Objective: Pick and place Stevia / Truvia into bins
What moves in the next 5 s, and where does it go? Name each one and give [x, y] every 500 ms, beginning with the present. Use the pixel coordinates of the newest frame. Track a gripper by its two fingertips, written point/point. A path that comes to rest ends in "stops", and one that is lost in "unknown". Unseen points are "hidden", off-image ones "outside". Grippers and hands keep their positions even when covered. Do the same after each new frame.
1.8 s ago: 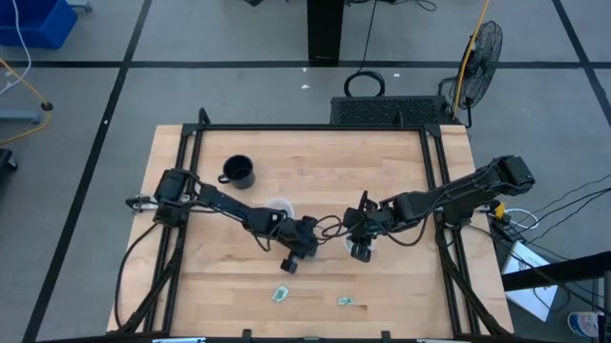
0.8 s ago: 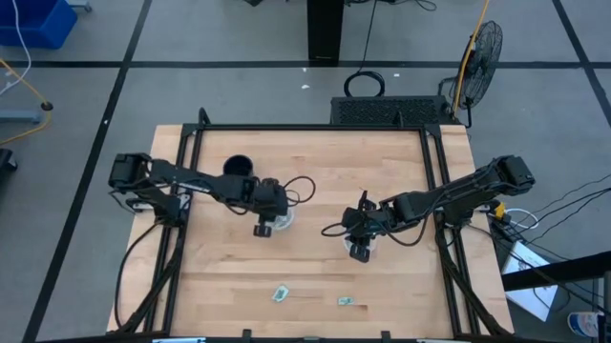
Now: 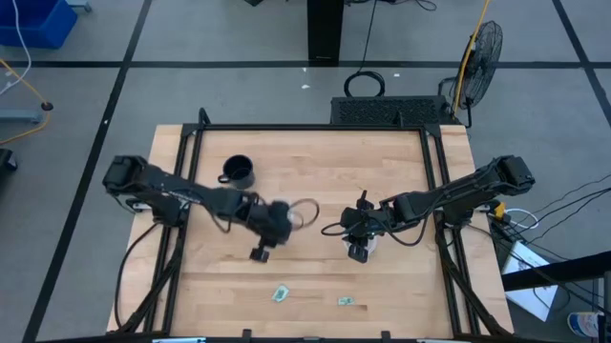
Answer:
green sweetener packet: [281, 293] [281, 293] hidden hidden hidden hidden [284, 284] [282, 244] hidden hidden hidden
robot's left gripper: [288, 237]/[286, 242] [280, 291]/[277, 297] [289, 293]/[287, 299] [280, 296]/[278, 302] [281, 296]/[278, 302] [279, 296]/[277, 302] [280, 293]/[278, 295] [279, 235]/[279, 235] [276, 218]/[276, 218] [278, 216]/[277, 219] [280, 210]/[278, 218]
robot's right gripper: [342, 238]/[343, 233] [346, 239]/[347, 234] [335, 240]/[336, 235] [333, 240]/[333, 235] [331, 239]/[331, 233] [330, 238]/[329, 233] [330, 238]/[330, 233] [330, 238]/[330, 233] [331, 239]/[330, 233] [331, 240]/[329, 232] [342, 282]/[336, 270]

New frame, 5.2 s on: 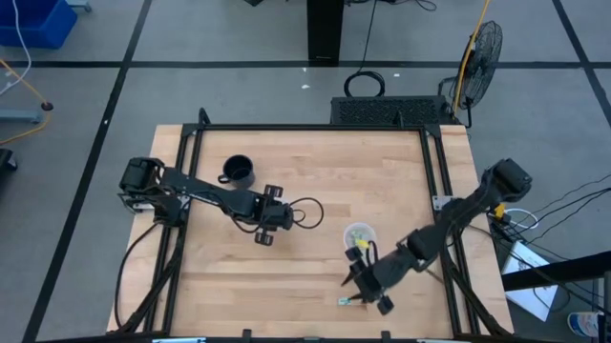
green sweetener packet: [346, 301] [346, 301] [345, 301] [354, 275] [364, 246] [361, 238] stops
robot's left gripper: [280, 211]/[278, 219] [280, 211]/[279, 219] [280, 211]/[279, 219] [285, 210]/[284, 217] [298, 206]/[296, 214] [298, 206]/[296, 214] [298, 206]/[296, 214] [299, 205]/[298, 213] [256, 170]/[258, 178] [209, 161]/[212, 169] [228, 175]/[230, 183]
robot's right gripper: [349, 299]/[343, 287] [352, 307]/[346, 297] [350, 303]/[347, 298] [349, 300]/[349, 300] [370, 244]/[370, 244] [365, 237]/[365, 237] [365, 238]/[365, 237] [362, 239]/[361, 235] [379, 225]/[378, 220] [387, 220]/[386, 215] [398, 223]/[396, 218]

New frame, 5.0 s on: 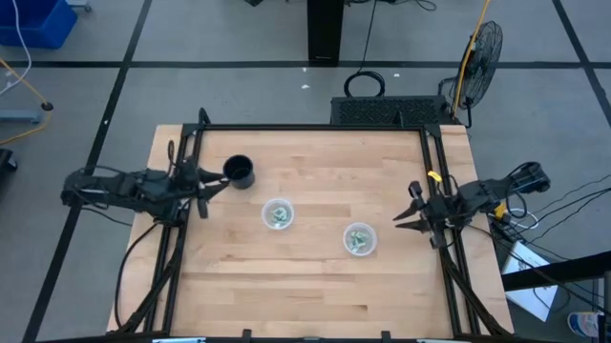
robot's left gripper: [228, 175]/[230, 183] [217, 171]/[219, 178] [234, 183]/[235, 190] [239, 189]/[240, 196] stops
robot's right gripper: [398, 223]/[396, 218] [410, 223]/[408, 218] [398, 226]/[396, 221] [394, 227]/[392, 222] stops

